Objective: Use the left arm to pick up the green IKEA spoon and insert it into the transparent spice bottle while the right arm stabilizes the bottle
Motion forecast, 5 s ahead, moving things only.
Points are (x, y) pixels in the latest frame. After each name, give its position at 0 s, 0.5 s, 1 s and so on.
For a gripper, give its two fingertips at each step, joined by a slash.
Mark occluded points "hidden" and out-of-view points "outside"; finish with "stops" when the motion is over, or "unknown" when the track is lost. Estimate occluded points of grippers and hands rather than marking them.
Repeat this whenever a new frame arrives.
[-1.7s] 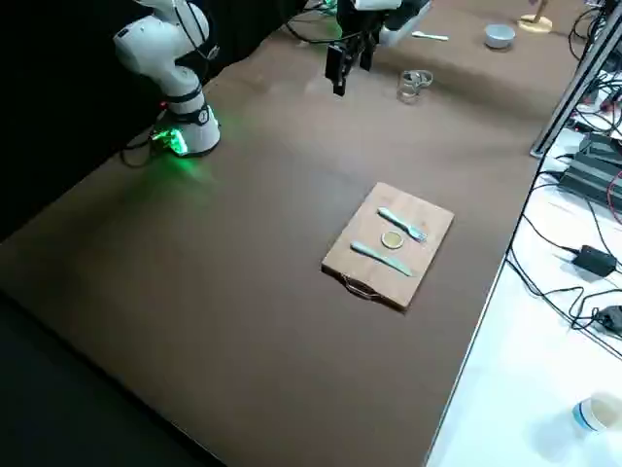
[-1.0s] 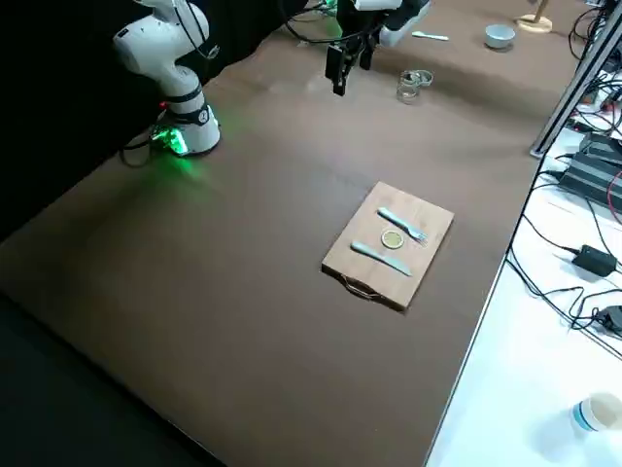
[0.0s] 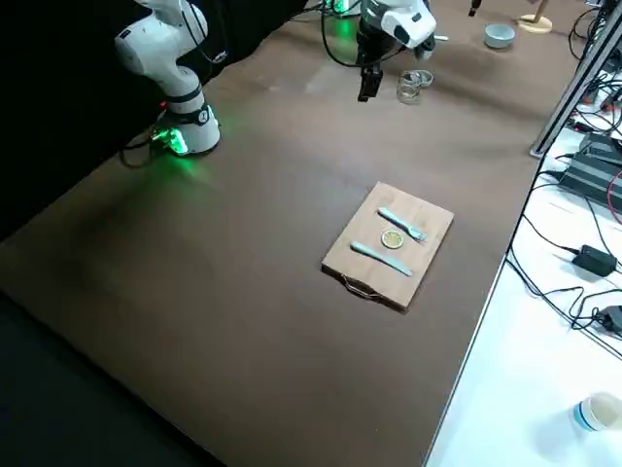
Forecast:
light green plastic spoon: (430, 36) hidden hidden hidden hidden (430, 36) (440, 33) (456, 28) (471, 23) (478, 17) (484, 12)
left gripper: (363, 101)/(373, 95) (371, 91)/(389, 88) (380, 81)/(404, 81) (388, 71)/(419, 75) (388, 78)/(418, 84) (389, 84)/(418, 93) (391, 87)/(418, 95) (394, 88)/(418, 95) (398, 89)/(418, 94) stops
right gripper: (470, 16)/(473, 10) (463, 23)/(465, 16) (455, 31)/(457, 23) (448, 38)/(450, 29) (447, 40)/(449, 32) (446, 41)/(447, 35) (456, 38)/(458, 33) (472, 33)/(474, 29) (488, 28)/(490, 24) (492, 23)/(495, 20) (494, 18)/(498, 17)

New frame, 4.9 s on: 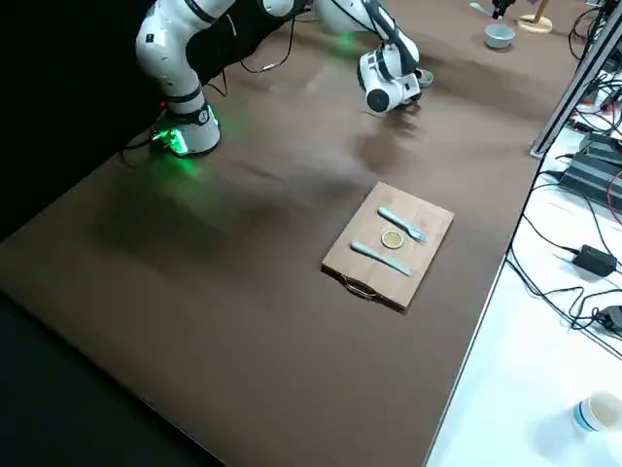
light green plastic spoon: (484, 11) (483, 18) (482, 24) (470, 28) (451, 28) (440, 35) (428, 41) (422, 48) (419, 55) (416, 62) (417, 67)
right gripper: (495, 18)/(499, 17) (493, 18)/(497, 18) (491, 18)/(495, 19) (477, 15)/(482, 17) (457, 10)/(462, 13) (445, 17)/(450, 20) (434, 24)/(439, 28) (427, 31)/(433, 36) (424, 38)/(429, 43) (421, 45)/(426, 50) (420, 48)/(429, 57)

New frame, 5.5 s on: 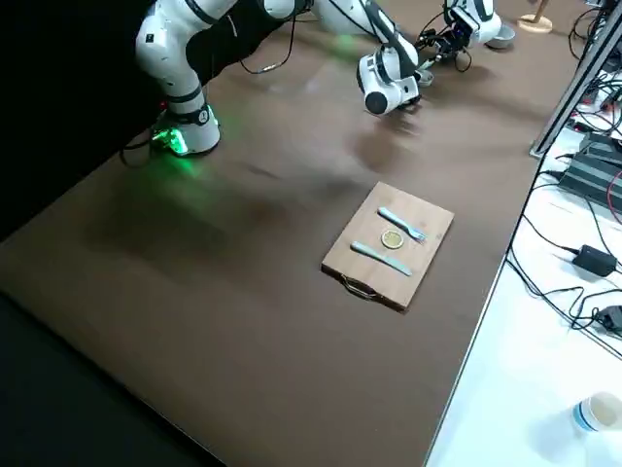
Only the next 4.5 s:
left gripper: (399, 88)/(418, 93) (396, 90)/(420, 96) (392, 92)/(422, 99) (391, 100)/(426, 106) (398, 121)/(431, 125) (413, 147)/(433, 150) (414, 146)/(427, 144) (395, 105)/(410, 92) (372, 94)/(391, 76) (350, 89)/(371, 68)

